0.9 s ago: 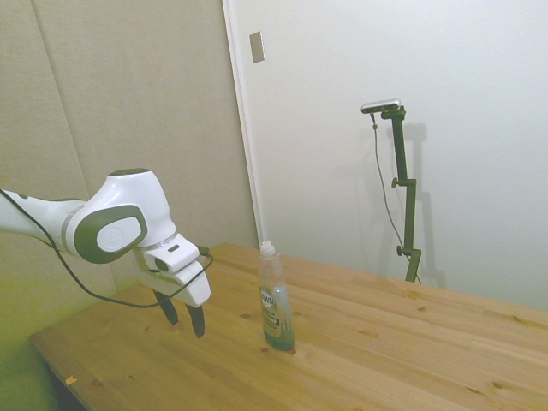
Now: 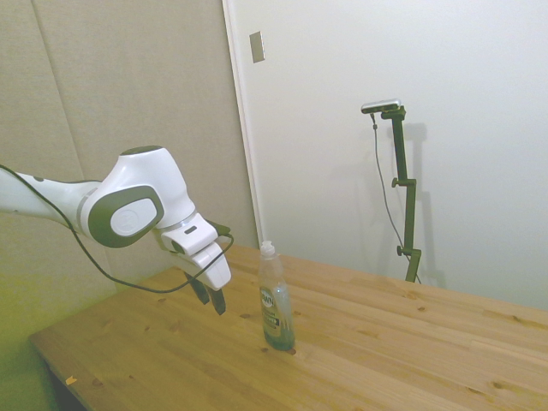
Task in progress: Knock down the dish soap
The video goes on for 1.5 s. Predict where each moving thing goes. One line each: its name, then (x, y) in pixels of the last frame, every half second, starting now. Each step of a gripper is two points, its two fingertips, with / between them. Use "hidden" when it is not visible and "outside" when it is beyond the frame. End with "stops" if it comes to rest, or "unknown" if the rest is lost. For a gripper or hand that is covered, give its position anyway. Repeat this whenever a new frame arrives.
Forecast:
clear dish soap bottle: (276, 303) (276, 303) (283, 299) (339, 307)
robot gripper: (220, 315)/(205, 304) (242, 307)/(237, 303) (269, 295)/(266, 294) (312, 289)/(309, 287)

